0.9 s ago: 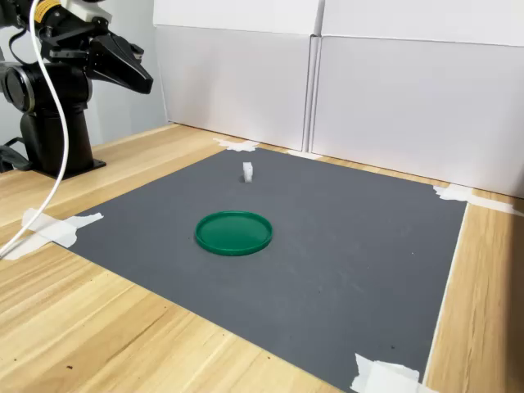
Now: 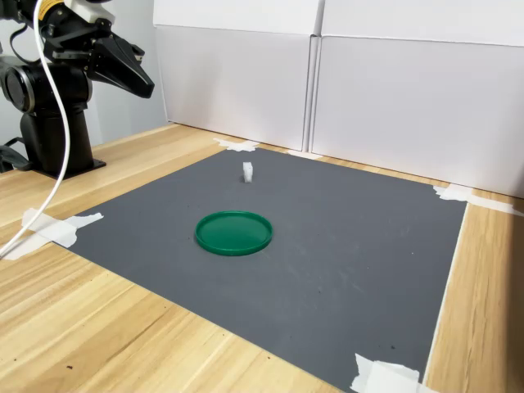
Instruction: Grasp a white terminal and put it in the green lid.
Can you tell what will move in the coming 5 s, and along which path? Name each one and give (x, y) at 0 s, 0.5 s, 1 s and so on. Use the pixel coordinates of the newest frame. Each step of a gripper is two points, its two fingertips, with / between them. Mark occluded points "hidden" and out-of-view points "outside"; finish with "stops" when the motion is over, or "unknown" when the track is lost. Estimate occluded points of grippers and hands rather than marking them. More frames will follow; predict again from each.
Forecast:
black robot gripper: (151, 92)/(149, 88) (186, 74)/(183, 71) (228, 63)/(224, 61) (246, 98)/(237, 97) (263, 121)/(241, 114) (258, 148)/(236, 138) (261, 155)/(239, 144) (262, 157)/(241, 146) (259, 167)/(240, 158) (256, 178)/(240, 169) (271, 156)/(257, 150)

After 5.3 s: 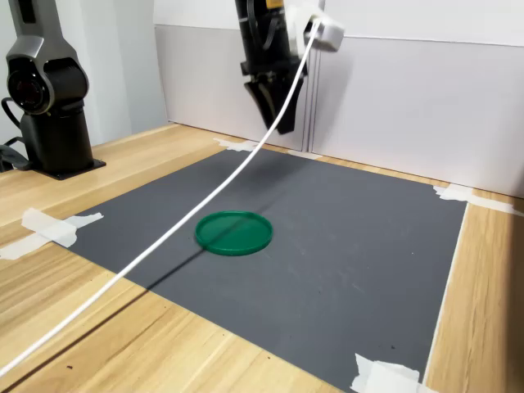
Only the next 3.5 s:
black robot gripper: (287, 131)/(274, 127) (264, 159)/(254, 153) (242, 187)/(234, 179) (231, 212)/(225, 202) (233, 228)/(225, 215) (265, 186)/(254, 175) (305, 117)/(295, 112) outside

